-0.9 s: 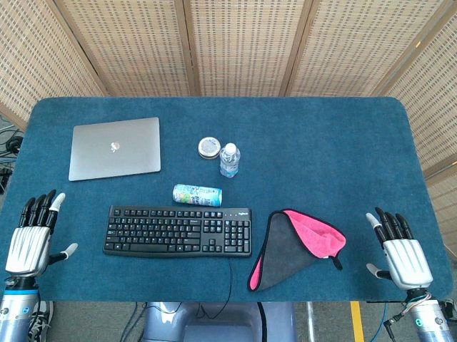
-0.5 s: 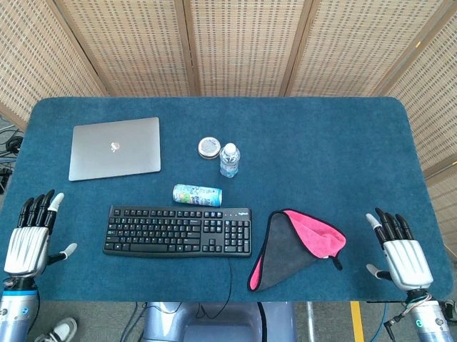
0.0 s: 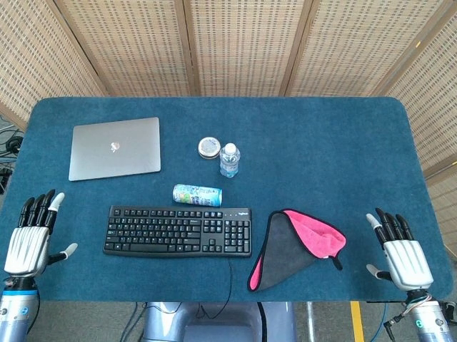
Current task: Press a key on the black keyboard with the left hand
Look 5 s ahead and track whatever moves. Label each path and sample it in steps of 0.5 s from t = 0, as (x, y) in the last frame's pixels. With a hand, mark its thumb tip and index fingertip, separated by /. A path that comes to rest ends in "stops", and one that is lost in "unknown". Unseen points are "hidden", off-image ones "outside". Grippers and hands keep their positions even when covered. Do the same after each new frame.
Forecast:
left robot hand: (75, 246)/(61, 194) (78, 239)/(70, 195) (85, 238)/(88, 203) (97, 247)/(112, 220) (103, 249)/(117, 225) (106, 249)/(120, 227) (110, 249)/(124, 227) (112, 249)/(125, 227) (114, 245)/(126, 221) (109, 240)/(115, 203) (100, 239)/(96, 185)

